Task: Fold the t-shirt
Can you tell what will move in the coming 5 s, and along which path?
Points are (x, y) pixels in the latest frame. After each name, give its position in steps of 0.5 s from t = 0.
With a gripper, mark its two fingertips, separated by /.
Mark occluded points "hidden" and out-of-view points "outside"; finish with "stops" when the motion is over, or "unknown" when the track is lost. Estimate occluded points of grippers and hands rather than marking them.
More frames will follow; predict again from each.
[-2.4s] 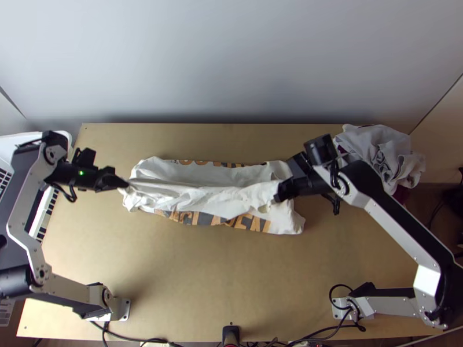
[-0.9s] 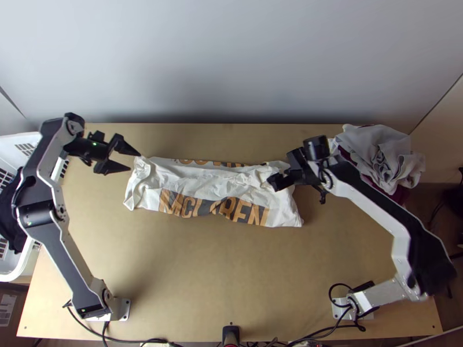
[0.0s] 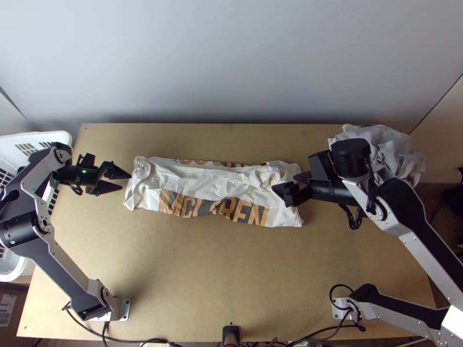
white printed t-shirt: (215, 192) (215, 192) (216, 192) (212, 190) (213, 189) (229, 189) (245, 190) stops
robot's left gripper: (121, 188)/(131, 176) (130, 187)/(141, 177) (141, 182)/(144, 180) (129, 173)/(130, 173) (156, 165)/(157, 165) (202, 160)/(204, 160) (248, 165)/(250, 165) (275, 181)/(295, 181) (264, 163)/(285, 159) (210, 156)/(232, 151) (174, 168)/(196, 164)
robot's right gripper: (269, 189)/(293, 178) (271, 191)/(295, 180) (273, 193)/(297, 183) (278, 198)/(302, 188) (288, 206)/(311, 197) (296, 219)/(319, 209) (301, 229)/(323, 221) (302, 234)/(324, 227) (303, 230)/(325, 224) (296, 227)/(317, 227) (279, 213)/(298, 214)

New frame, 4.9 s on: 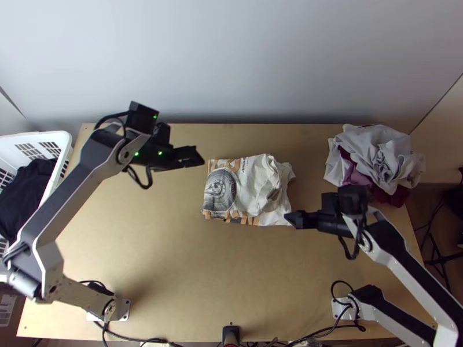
white printed t-shirt: (249, 191) (249, 191) (249, 189) (264, 170) (283, 146) (302, 123) (374, 87) (402, 96) (394, 134) (391, 145) (391, 149)
robot's left gripper: (182, 166)/(204, 162) (146, 170)/(168, 165) (126, 169)/(148, 162) (122, 183)/(143, 176) (118, 197)/(140, 190) (118, 208)/(139, 201) (119, 216)/(140, 210) (120, 226)/(141, 220) (120, 234)/(141, 229) (118, 237)/(140, 233) (115, 237)/(137, 233)
robot's right gripper: (282, 216)/(302, 217) (269, 201)/(287, 205) (259, 190)/(277, 195) (256, 196)/(258, 196) (269, 166)/(271, 166) (309, 113)/(312, 114) (383, 75)/(386, 76) (420, 78)/(423, 79) (406, 139)/(409, 140) (387, 169)/(389, 170) (381, 164)/(407, 171)

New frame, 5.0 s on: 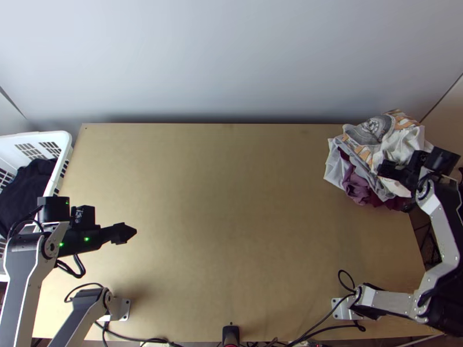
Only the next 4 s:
robot's left gripper: (115, 237)/(137, 233) (113, 239)/(135, 236) (107, 234)/(129, 232) (96, 202)/(117, 198) (98, 203)/(119, 203) (104, 209)/(126, 211) (105, 211)/(127, 212) (101, 214)/(123, 212) (101, 215)/(123, 213)
robot's right gripper: (381, 164)/(407, 171) (375, 185)/(405, 191) (338, 200)/(366, 202) (328, 185)/(354, 183) (326, 195)/(354, 189) (331, 207)/(360, 202) (331, 214)/(359, 211) stops

